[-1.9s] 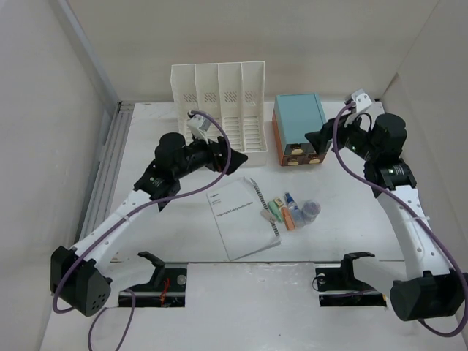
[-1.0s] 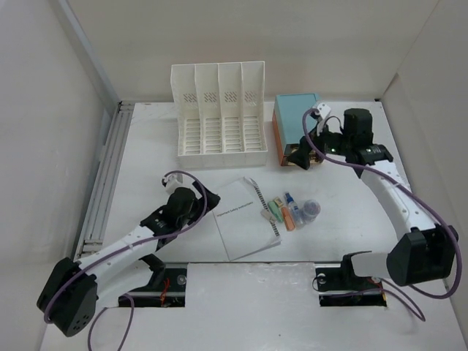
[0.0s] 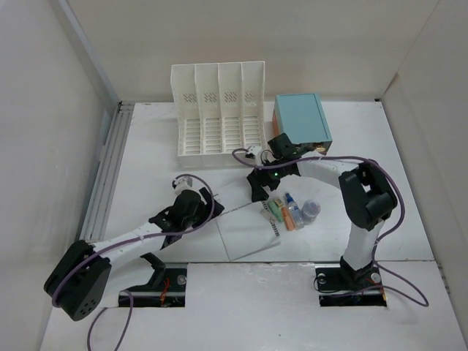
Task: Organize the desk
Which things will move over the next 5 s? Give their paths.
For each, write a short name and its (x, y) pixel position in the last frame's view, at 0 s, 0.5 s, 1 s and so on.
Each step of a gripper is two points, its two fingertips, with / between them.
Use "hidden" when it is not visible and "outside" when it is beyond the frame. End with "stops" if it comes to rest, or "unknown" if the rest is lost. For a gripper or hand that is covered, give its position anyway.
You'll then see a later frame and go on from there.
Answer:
white instruction booklet: (243, 218) (248, 217) (252, 212) (252, 209) (252, 205) (232, 147) (230, 122) (233, 117) stops
grey eraser: (268, 216) (272, 218) (274, 211) (260, 247) (256, 257) stops
green highlighter: (275, 211) (277, 211) hidden hidden hidden (273, 202) stops
robot's left gripper: (208, 215)/(222, 207) (220, 212)/(225, 209) (214, 203)/(234, 196) (223, 207)/(238, 206) (238, 200)/(243, 202) (218, 145)/(225, 144) (223, 105)/(232, 104) (229, 107)/(237, 108) (227, 102)/(235, 103) (221, 115)/(247, 117) (221, 108)/(233, 107)
robot's right gripper: (252, 200)/(261, 186) (251, 198)/(253, 195) (251, 191)/(251, 190) (252, 191)/(252, 191) (258, 201)/(253, 185) (279, 148)/(297, 125) (279, 149)/(297, 128) (280, 148)/(299, 128) (280, 149)/(298, 128) (281, 149)/(299, 128) (295, 145)/(302, 140)

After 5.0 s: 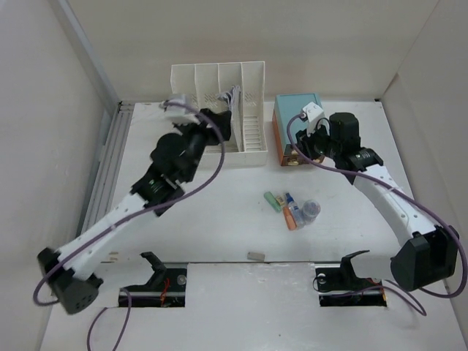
clear drawer with gold knob: (295, 139) (295, 139) (295, 139) (295, 139) (295, 139) (296, 149) (298, 158) stops
robot's left gripper: (215, 114)/(232, 112) (217, 178)/(237, 177) (220, 178)/(239, 178) (220, 178)/(239, 178) (219, 178)/(238, 178) (218, 179)/(237, 179) (220, 183)/(239, 183) (221, 183)/(239, 183) (245, 193)/(259, 198) (295, 195)/(309, 211) (306, 200)/(317, 222)
robot's right gripper: (294, 146)/(302, 140) (291, 166)/(301, 161) (286, 164)/(304, 160) (287, 154)/(304, 150) (291, 154)/(301, 152) (293, 167)/(303, 165) (293, 177)/(303, 173) (287, 178)/(303, 167) (296, 179)/(306, 158) (327, 140)/(353, 129) (337, 138)/(366, 129)

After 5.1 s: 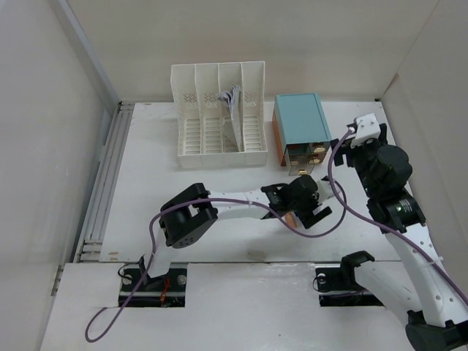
robot's left gripper: (306, 199)/(318, 220) (304, 196)/(316, 218) (307, 202)/(315, 216) (311, 190)/(320, 204) (298, 134)/(313, 147) (298, 135)/(311, 145) (297, 145)/(310, 153) (294, 152)/(307, 161) (299, 153)/(301, 155) (267, 146)/(269, 147) (246, 185)/(263, 192)
robot's right gripper: (337, 138)/(366, 129) (336, 139)/(365, 130) (337, 139)/(366, 130) (351, 135)/(382, 130) (358, 133)/(391, 131) (361, 133)/(393, 131) (360, 134)/(392, 133) (360, 134)/(392, 133) (360, 134)/(391, 133) (331, 142)/(331, 142) (293, 176)/(293, 176)

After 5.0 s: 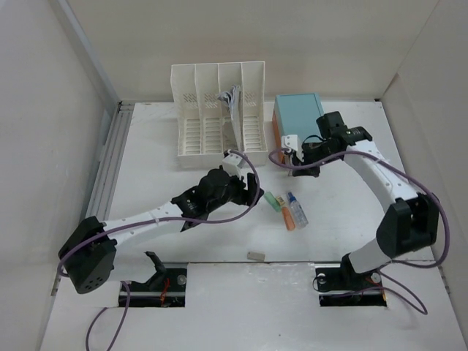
clear drawer with gold knob: (298, 159) (298, 155) (297, 149) (296, 143) (295, 139) stops
clear drawer with gold knob: (316, 137) (316, 137) (316, 137) (316, 137) (316, 137) (316, 137) (316, 137) (316, 138) (321, 156) stops
robot's left gripper: (247, 184)/(263, 191) (244, 182)/(263, 191) (243, 185)/(263, 194) (248, 187)/(266, 197) (250, 193)/(268, 202) (249, 193)/(267, 203) (249, 192)/(267, 202) (249, 192)/(267, 202) (249, 193)/(267, 203) (253, 195)/(270, 205) (271, 190)/(277, 191)
robot's right gripper: (293, 175)/(293, 175) (295, 172)/(295, 172) (299, 153)/(299, 153) (301, 156)/(312, 141) (307, 159)/(325, 151) (310, 156)/(328, 152) (310, 151)/(328, 148) (314, 153)/(324, 152) (319, 171)/(330, 169) (310, 174)/(333, 166) (328, 151)/(328, 151)

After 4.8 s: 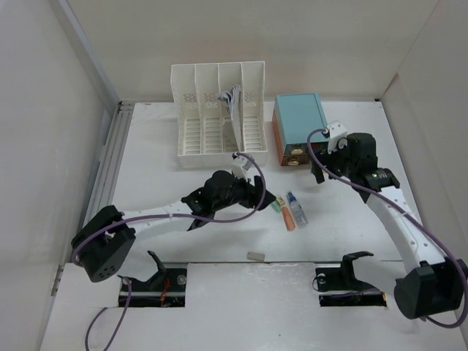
clear spray bottle with blue cap: (297, 210) (297, 210) (297, 210) (297, 210) (297, 210) (297, 210) (298, 210) (299, 210) (301, 210) (298, 207) (294, 188)
robot's left gripper: (261, 191)/(275, 197) (270, 198)/(271, 198) (258, 232)/(275, 242) (253, 239)/(270, 251) (247, 237)/(265, 249) (243, 237)/(260, 249) stops
robot's right gripper: (312, 169)/(334, 159) (303, 161)/(314, 149) (296, 192)/(303, 176) (295, 202)/(304, 186) (290, 205)/(299, 190) (284, 204)/(294, 192) (287, 201)/(296, 192) (289, 202)/(297, 195) (289, 204)/(294, 198) (290, 203)/(293, 200) (279, 180)/(282, 176)

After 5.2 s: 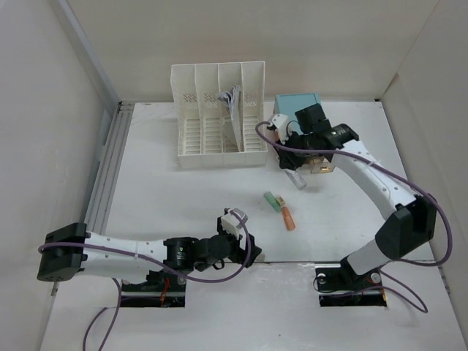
clear spray bottle with blue cap: (292, 175) (317, 153) (320, 151) (323, 149) (323, 150) stops
robot's right gripper: (281, 165)/(284, 161) (305, 138)/(310, 134) (312, 127)/(317, 124) (314, 139)/(319, 136) (315, 142)/(320, 139) stops

